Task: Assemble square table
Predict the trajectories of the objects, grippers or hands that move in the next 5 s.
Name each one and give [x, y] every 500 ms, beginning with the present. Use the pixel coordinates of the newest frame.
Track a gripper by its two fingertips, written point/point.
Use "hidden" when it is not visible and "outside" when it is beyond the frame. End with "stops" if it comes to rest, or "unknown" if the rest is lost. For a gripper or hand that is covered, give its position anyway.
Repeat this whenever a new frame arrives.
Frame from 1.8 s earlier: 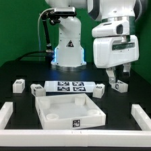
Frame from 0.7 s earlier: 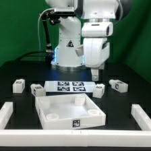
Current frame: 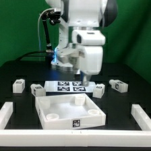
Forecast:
white square tabletop: [69, 111] [69, 111] [69, 111] [68, 112] [80, 115] [103, 118] [113, 118] stops
gripper: [85, 85]/[78, 80] [64, 99]/[59, 91] [63, 106]/[59, 98] [61, 102]/[61, 102] [64, 103]/[64, 102] [97, 109]/[97, 108] [105, 109]/[104, 108] [105, 110]/[104, 107] [106, 114]/[103, 104] [106, 114]/[102, 104] [115, 89]/[117, 80]

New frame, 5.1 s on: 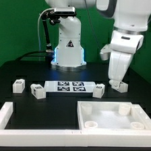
white table leg with tags: [119, 86] [119, 86] [119, 86] [119, 86] [119, 86] [119, 86] [119, 86] [118, 86] [119, 73] [121, 72] [121, 74]
gripper: [118, 86]/[122, 78] [117, 86]/[127, 80] [133, 82]/[145, 77] [124, 81]/[137, 77] [123, 81]/[135, 76] [117, 87]/[129, 83] [120, 86]/[126, 84] [120, 86]/[126, 84] [121, 70]/[127, 68] [120, 68]/[127, 66] [127, 65]/[134, 62]

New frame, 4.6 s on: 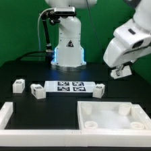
white table leg with tags: [121, 72] [121, 74] [121, 75] [120, 77] [133, 90] [137, 98] [139, 105] [142, 107] [140, 107] [139, 108] [139, 111]
gripper: [122, 68]/[129, 66] [127, 65]/[134, 63] [121, 59]/[129, 58] [113, 62]/[121, 62] [128, 79]/[136, 78] [129, 82]/[137, 81] [130, 92]/[138, 91] [134, 93]/[142, 92] [133, 93]/[140, 92] [130, 94]/[138, 93] [131, 98]/[138, 97]

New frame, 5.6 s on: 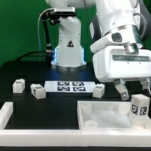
gripper: [131, 99]/[143, 97] [128, 99]/[145, 97] [131, 98]/[150, 93] [134, 102]/outside [124, 109]/[145, 101] [124, 109]/[142, 103] [129, 107]/[141, 105] [132, 106]/[144, 107] [136, 106]/[144, 108] [137, 105]/outside [128, 104]/outside

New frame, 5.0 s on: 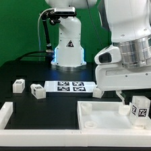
gripper: [128, 104]/outside [124, 110]/[150, 106] [132, 108]/[144, 107] [134, 107]/[143, 110] [137, 106]/[145, 110] [127, 105]/outside [126, 112]/outside [134, 111]/[146, 111] [134, 110]/[144, 113] [137, 110]/[143, 114] [128, 106]/outside

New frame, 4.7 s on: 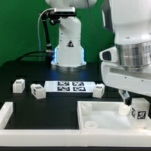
gripper: [131, 106]/outside [126, 108]/outside [131, 113]/[147, 112] [131, 112]/[144, 114] [132, 110]/[141, 114] [139, 110]/[142, 114] [133, 108]/outside [129, 110]/outside [134, 110]/[146, 112] [136, 109]/[144, 113] [140, 110]/[143, 115]

